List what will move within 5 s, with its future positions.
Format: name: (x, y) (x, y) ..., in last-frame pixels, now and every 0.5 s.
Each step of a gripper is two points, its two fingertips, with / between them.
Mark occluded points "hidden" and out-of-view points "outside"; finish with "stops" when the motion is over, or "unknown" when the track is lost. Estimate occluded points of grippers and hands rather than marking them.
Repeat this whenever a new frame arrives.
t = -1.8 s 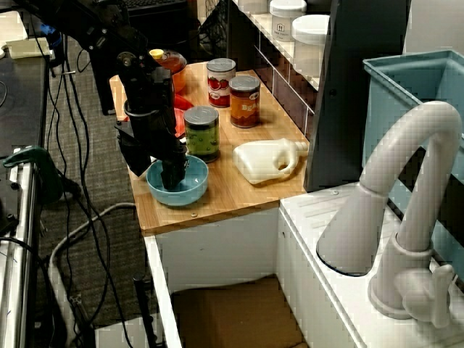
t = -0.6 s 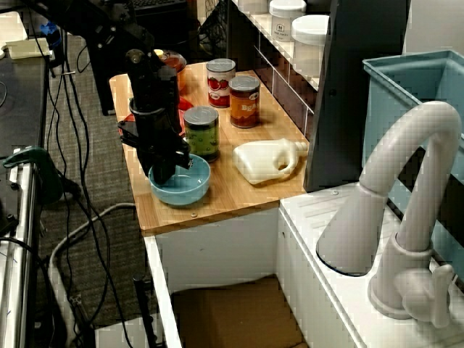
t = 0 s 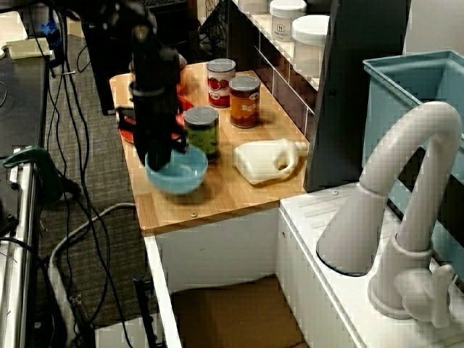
blue bowl: (176, 169) (176, 130) (178, 98) (189, 81) (203, 89) (207, 98) (203, 99) (200, 99) (201, 101) (203, 100) (208, 101)
black robot gripper: (146, 165)/(157, 171) (144, 128)/(158, 132) (147, 97)/(163, 98) (158, 84)/(174, 84) (173, 91)/(187, 92) (177, 99)/(189, 103) (173, 99)/(186, 103) (170, 98)/(183, 102) (171, 102)/(183, 106) (174, 105)/(189, 108) (167, 106)/(196, 108)

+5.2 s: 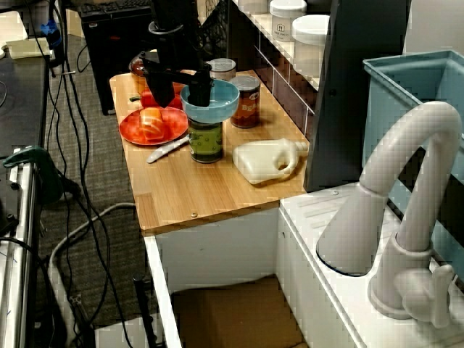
black robot gripper: (163, 107)/(199, 108) (159, 103)/(196, 103) (155, 93)/(191, 94) (150, 82)/(186, 84) (144, 72)/(178, 75) (128, 82)/(164, 85) (117, 96)/(155, 98) (118, 106)/(156, 106) (120, 109)/(158, 108) (121, 112)/(159, 109) (130, 120)/(168, 118)

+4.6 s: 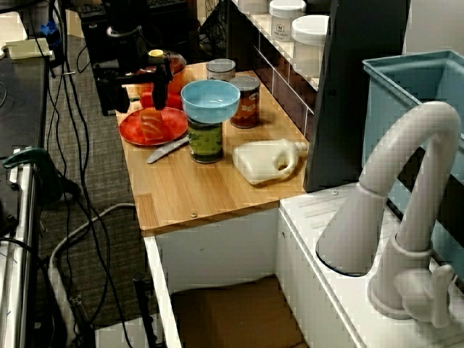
salmon sushi toy: (152, 124) (155, 124) (157, 124) (157, 124) (157, 124) (155, 123) (158, 116) (161, 106) (163, 94) (165, 87) (162, 76)
black robot gripper: (122, 112)/(160, 109) (132, 121)/(170, 120) (138, 127)/(177, 126) (138, 126)/(175, 126) (137, 129)/(174, 128) (139, 130)/(171, 130) (144, 123)/(174, 124) (147, 113)/(178, 114) (148, 101)/(180, 104) (149, 93)/(181, 96) (147, 82)/(179, 84)

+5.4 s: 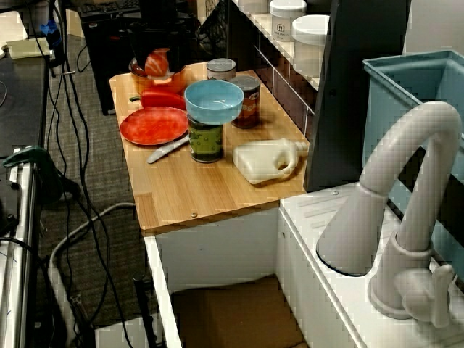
salmon sushi toy: (158, 64) (160, 56) (169, 58) (189, 66) (198, 72) (194, 79) (194, 81) (197, 85) (209, 97) (215, 100) (216, 99)
black robot gripper: (143, 70)/(175, 72) (145, 62)/(178, 63) (154, 65)/(187, 65) (174, 73)/(208, 74) (182, 80)/(216, 81) (179, 86)/(212, 88) (178, 88)/(212, 90) (178, 89)/(213, 90) (178, 90)/(216, 90) (177, 90)/(216, 90) (171, 88)/(211, 88)

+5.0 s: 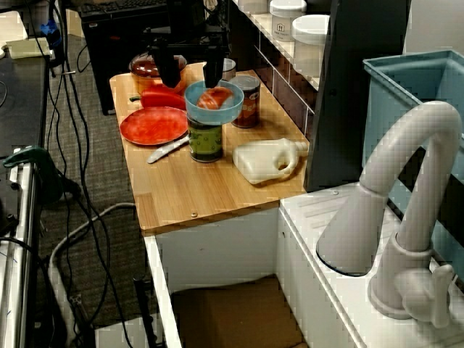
black robot gripper: (171, 88)/(211, 88) (167, 71)/(207, 70) (159, 52)/(196, 52) (146, 51)/(182, 50) (130, 61)/(165, 59) (136, 68)/(171, 65) (141, 65)/(175, 60) (141, 57)/(172, 53) (137, 54)/(168, 50) (134, 56)/(164, 52) (133, 56)/(162, 53)

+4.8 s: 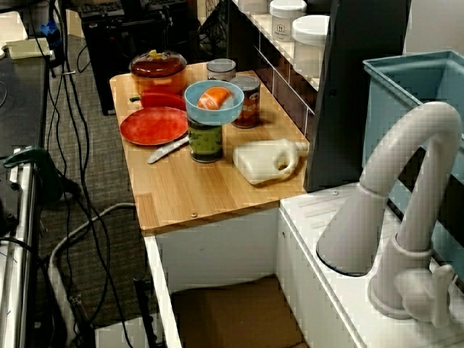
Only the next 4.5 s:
transparent pot lid with yellow knob: (158, 63) (158, 63) (158, 63) (158, 63) (158, 63) (159, 63) (160, 64) (161, 64) (162, 59) (164, 55)
black robot gripper: (131, 55)/(160, 52) (135, 57)/(166, 53) (140, 57)/(171, 54) (141, 58)/(172, 54) (142, 59)/(173, 55) (145, 59)/(171, 56) (147, 60)/(170, 56) (150, 60)/(168, 57) (152, 55)/(169, 52) (153, 50)/(170, 47)

